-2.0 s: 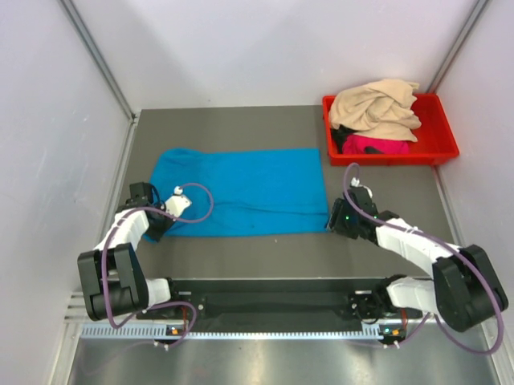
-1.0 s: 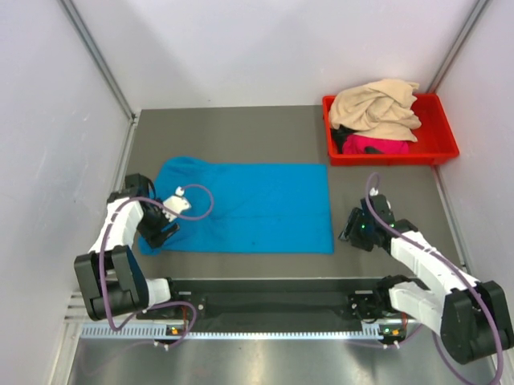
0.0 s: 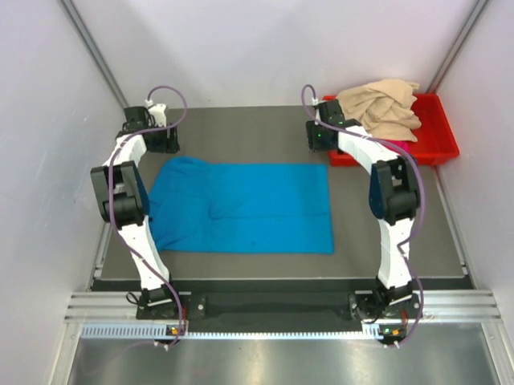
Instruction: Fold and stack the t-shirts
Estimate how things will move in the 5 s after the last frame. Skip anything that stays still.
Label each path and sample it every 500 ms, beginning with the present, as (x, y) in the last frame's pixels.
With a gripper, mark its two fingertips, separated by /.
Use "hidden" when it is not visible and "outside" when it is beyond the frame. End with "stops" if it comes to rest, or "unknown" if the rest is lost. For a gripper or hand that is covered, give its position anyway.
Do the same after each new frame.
blue t-shirt: (239, 208) (239, 208) (239, 208) (238, 211) (238, 218) stops
robot's left gripper: (163, 147)/(179, 148) (178, 157)/(187, 159) (185, 164)/(185, 164) (174, 157)/(174, 157) (172, 195)/(172, 195) (173, 187)/(183, 192) (185, 186)/(185, 186) (166, 184)/(166, 184) (174, 213)/(175, 214) (158, 216)/(166, 222) (164, 215)/(174, 219)
robot's right gripper: (310, 150)/(322, 149) (306, 161)/(317, 156) (307, 169)/(314, 165) (316, 175)/(316, 175) (316, 204)/(316, 204) (315, 203)/(315, 203) (315, 203)/(315, 203) (319, 206)/(319, 206) (315, 213)/(321, 209) (256, 190)/(265, 183) (189, 199)/(195, 193)

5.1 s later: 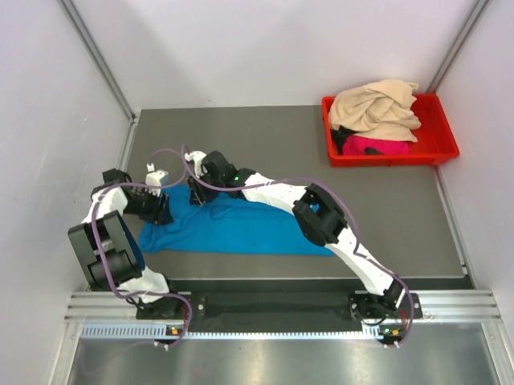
robot's left gripper: (166, 217)/(174, 220) (171, 222)/(171, 222) (167, 219)/(167, 219) (166, 222)/(169, 224) (165, 208)/(173, 213) (195, 211)/(204, 225) (203, 223)/(207, 231) (206, 232)/(206, 232) (204, 226)/(210, 240) (150, 198)/(173, 200) (165, 196)/(165, 196)
robot's right gripper: (190, 203)/(195, 199) (192, 202)/(192, 202) (204, 216)/(204, 216) (201, 224)/(203, 222) (211, 240)/(213, 236) (282, 205)/(290, 204) (315, 208)/(324, 208) (320, 209)/(328, 209) (322, 206)/(333, 207) (322, 197)/(334, 196) (328, 202)/(328, 202)

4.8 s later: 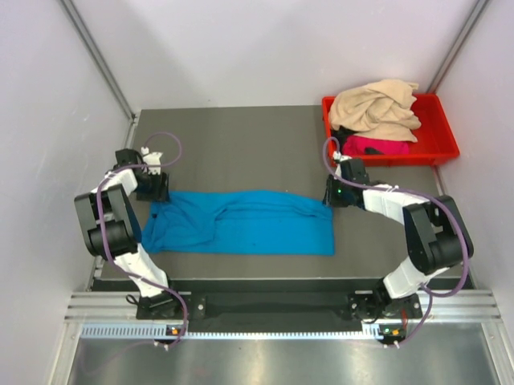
blue t-shirt: (238, 223) (242, 208) (254, 199) (266, 197) (269, 197) (269, 197) (269, 196) (273, 193) (277, 189) stops
robot's left gripper: (157, 200)/(170, 201) (170, 176)/(170, 176) (214, 136)/(214, 136) (243, 125)/(248, 128) (225, 119)/(245, 128) (183, 144)/(206, 148) (188, 163)/(209, 167) (190, 164)/(212, 167) (236, 185)/(249, 198) (266, 230)/(265, 254) (277, 247)/(270, 273)
robot's right gripper: (325, 203)/(328, 203) (333, 205)/(333, 205) (335, 224)/(335, 224) (328, 249)/(336, 253) (322, 180)/(340, 182) (268, 121)/(281, 121) (254, 132)/(262, 135) (261, 130)/(261, 130) (289, 125)/(291, 127) (291, 120)/(300, 128) (302, 128)/(313, 133)

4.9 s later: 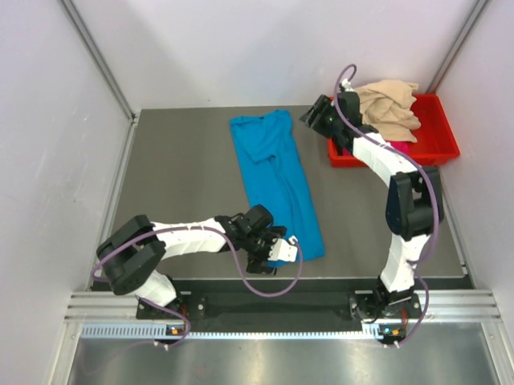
blue t-shirt: (278, 188) (271, 193) (266, 200) (263, 203) (263, 192) (263, 181) (263, 173) (263, 172) (263, 173) (262, 176) (261, 179)
robot's left gripper: (275, 247)/(269, 273) (269, 258)/(269, 258) (242, 276)/(242, 276) (243, 275)/(243, 275) (239, 254)/(239, 254) (238, 194)/(238, 194) (244, 180)/(244, 180) (222, 161)/(234, 169) (234, 205)/(241, 222) (239, 215)/(239, 216) (231, 226)/(231, 226)
robot's right gripper: (300, 120)/(311, 126) (318, 178)/(331, 182) (296, 260)/(310, 260) (285, 279)/(291, 279) (288, 257)/(288, 257) (284, 199)/(284, 199) (290, 185)/(290, 185) (294, 172)/(307, 174) (297, 211)/(307, 212) (293, 214)/(293, 214) (299, 222)/(299, 222)

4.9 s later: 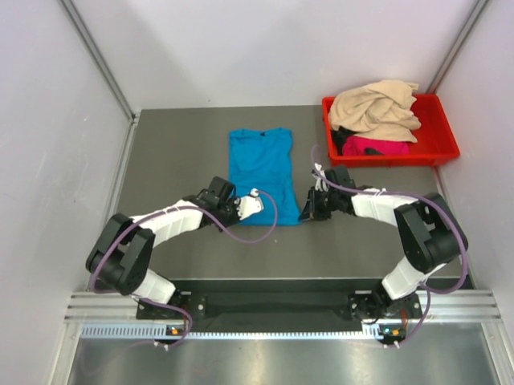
robot's left gripper: (231, 222)/(231, 222) (223, 221)/(230, 238) (221, 184)/(233, 191) (228, 177)/(237, 182) (231, 179)/(238, 183) (231, 182)/(231, 182) (222, 184)/(222, 184) (227, 180)/(227, 180) (228, 180)/(228, 180) (228, 178)/(228, 178) (226, 177)/(233, 181)
robot's right gripper: (300, 219)/(300, 219) (296, 219)/(304, 219) (285, 186)/(291, 186) (285, 186)/(286, 186) (286, 186)/(287, 186) (287, 186)/(287, 186) (289, 186)/(289, 186) (287, 180)/(294, 181) (284, 179)/(288, 180) (289, 178)/(289, 178) (290, 177)/(295, 179)

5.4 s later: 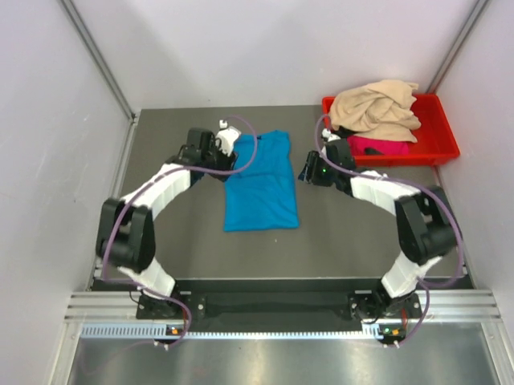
blue t-shirt: (259, 182) (259, 182) (259, 182) (259, 195) (259, 204) (259, 198) (259, 194) (258, 192) (258, 192) (259, 192) (262, 190)
robot's left gripper: (223, 166)/(233, 173) (232, 222)/(236, 239) (235, 227)/(235, 227) (227, 233)/(227, 233) (217, 230)/(217, 230) (225, 178)/(225, 178) (227, 171)/(227, 171) (217, 151)/(226, 158) (220, 166)/(227, 171) (230, 171)/(230, 171) (233, 166)/(233, 166)
robot's right gripper: (299, 178)/(309, 180) (292, 228)/(305, 228) (294, 227)/(295, 227) (295, 238)/(295, 238) (297, 238)/(297, 238) (297, 189)/(297, 189) (293, 177)/(293, 177) (299, 166)/(311, 168) (285, 171)/(295, 171) (288, 169)/(288, 169) (297, 166)/(297, 166)

